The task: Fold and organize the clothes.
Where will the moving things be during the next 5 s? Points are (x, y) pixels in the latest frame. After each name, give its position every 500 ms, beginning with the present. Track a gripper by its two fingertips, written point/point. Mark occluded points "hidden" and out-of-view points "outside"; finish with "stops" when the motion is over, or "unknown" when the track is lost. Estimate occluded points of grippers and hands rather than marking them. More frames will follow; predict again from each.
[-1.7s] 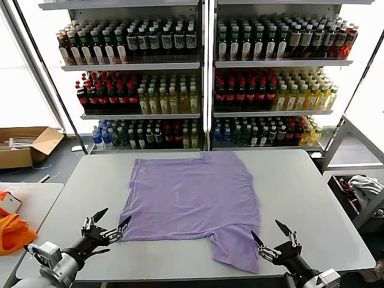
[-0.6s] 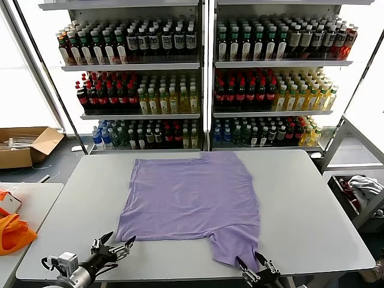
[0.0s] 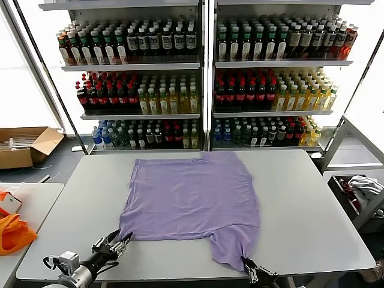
purple T-shirt: (197, 203) (196, 207) (194, 212) (193, 215) (195, 210) (198, 205) (198, 204) stops
robot's left gripper: (121, 232)/(133, 234) (128, 235)/(129, 235) (124, 238)/(125, 238) (114, 239)/(116, 239) (123, 220)/(124, 221) (127, 196)/(128, 196) (131, 200)/(132, 200) (135, 203)/(136, 203) (136, 206)/(137, 206) stops
robot's right gripper: (242, 263)/(240, 263) (240, 259)/(239, 260) (245, 269)/(243, 270) (250, 253)/(249, 254) (253, 210)/(251, 210) (248, 197)/(245, 197) (257, 239)/(240, 243) (257, 238)/(233, 241) (252, 230)/(234, 231) (240, 235)/(235, 235) (240, 224)/(238, 224)

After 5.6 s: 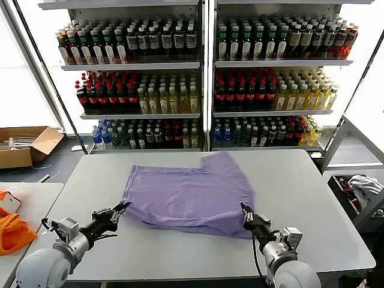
purple T-shirt: (193, 197) (191, 194) (191, 193) (191, 193) (191, 194) (191, 197) (191, 207) (190, 218) (189, 223) stops
robot's left gripper: (128, 202)/(129, 202) (128, 194)/(130, 194) (115, 188)/(127, 189) (113, 204)/(133, 206) (117, 208)/(132, 209) (125, 213)/(129, 214) (124, 228)/(126, 228) (118, 245)/(119, 245) (102, 241)/(115, 243) (98, 213)/(120, 219) (113, 193)/(131, 199)
robot's right gripper: (241, 199)/(239, 198) (236, 186)/(234, 186) (250, 189)/(237, 189) (263, 210)/(241, 210) (247, 221)/(238, 221) (243, 225)/(242, 225) (249, 235)/(248, 236) (252, 244)/(248, 244) (270, 218)/(253, 221) (262, 186)/(242, 193) (240, 169)/(224, 176)

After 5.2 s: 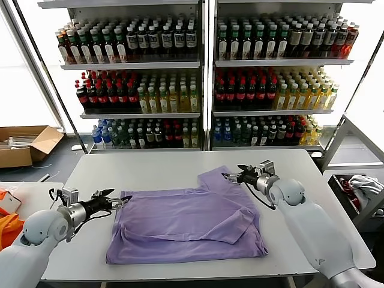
purple T-shirt: (189, 223) (189, 223) (189, 223) (189, 222) (189, 221) (188, 226) (188, 235) (188, 236) (188, 236) (188, 236) (183, 235)
robot's left gripper: (115, 189)/(133, 195) (118, 188)/(135, 193) (124, 192)/(135, 195) (129, 191)/(130, 192) (125, 186)/(126, 186) (122, 194)/(123, 194) (121, 224)/(122, 224) (110, 225)/(120, 230) (99, 222)/(124, 225) (105, 235)/(131, 232) (118, 240)/(132, 237)
robot's right gripper: (236, 167)/(221, 173) (229, 168)/(214, 174) (226, 171)/(219, 174) (223, 163)/(222, 163) (227, 160)/(226, 160) (240, 184)/(238, 185) (244, 217)/(242, 218) (260, 216)/(249, 219) (293, 204)/(269, 210) (303, 210)/(279, 215) (302, 210)/(278, 215)

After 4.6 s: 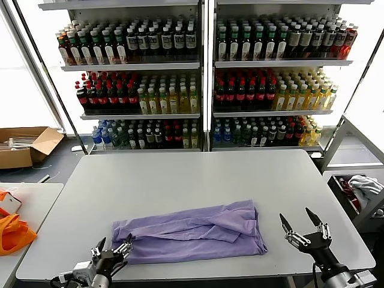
purple T-shirt: (188, 236) (181, 235) (174, 234) (121, 226) (128, 226) (140, 229) (145, 230) stops
robot's left gripper: (107, 237)/(132, 233) (120, 240)/(132, 238) (115, 232)/(117, 231) (61, 200)/(64, 200) (98, 190)/(100, 191) (146, 211)/(147, 212) (153, 215)/(155, 215) (159, 217)/(163, 217) (149, 211)/(166, 213) (112, 205)/(135, 206) (105, 214)/(128, 213)
robot's right gripper: (304, 210)/(279, 215) (302, 210)/(278, 215) (304, 206)/(280, 210) (305, 204)/(280, 209) (309, 206)/(283, 211) (311, 207)/(285, 211) (307, 206)/(282, 210) (304, 207)/(278, 212) (300, 205)/(275, 210) (293, 206)/(269, 211) (290, 205)/(266, 211)

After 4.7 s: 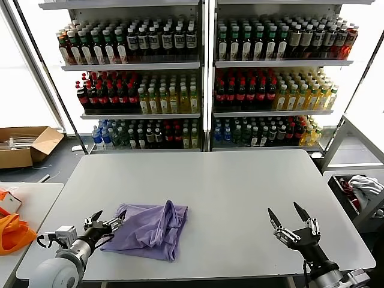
purple T-shirt: (147, 230) (148, 230) (148, 230) (142, 230) (103, 223) (56, 214) (73, 212) (110, 214) (139, 215) stops
robot's left gripper: (105, 209)/(128, 209) (108, 217)/(130, 216) (117, 219)/(129, 219) (120, 219)/(122, 219) (82, 211)/(84, 211) (23, 187)/(25, 187) (80, 196)/(82, 196) (154, 203)/(155, 203) (168, 188)/(180, 183) (126, 175)/(147, 169) (115, 174)/(137, 170)
robot's right gripper: (291, 205)/(267, 210) (290, 205)/(266, 210) (291, 206)/(266, 212) (293, 207)/(268, 212) (294, 206)/(269, 211) (294, 208)/(270, 213) (292, 213)/(267, 217) (285, 216)/(260, 222) (253, 214)/(231, 218) (193, 213)/(173, 216) (171, 219)/(161, 220)

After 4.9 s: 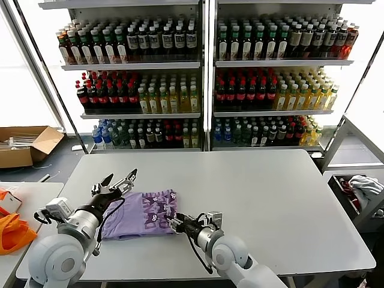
purple T-shirt: (139, 215) (155, 216) (170, 217) (203, 215) (208, 215) stops
robot's left gripper: (115, 174)/(137, 169) (112, 175)/(134, 171) (110, 176)/(132, 172) (111, 176)/(133, 173) (113, 178)/(136, 175) (112, 178)/(135, 176) (107, 182)/(130, 180) (108, 181)/(131, 179) (106, 180)/(130, 179) (98, 178)/(124, 179) (90, 184)/(116, 186)
robot's right gripper: (174, 218)/(162, 220) (166, 219)/(165, 220) (195, 220)/(194, 221) (237, 217)/(235, 217) (263, 199)/(249, 202) (225, 192)/(204, 200) (208, 201)/(188, 211) (244, 171)/(221, 177) (310, 179)/(283, 180) (334, 187)/(303, 188) (340, 197)/(309, 198)

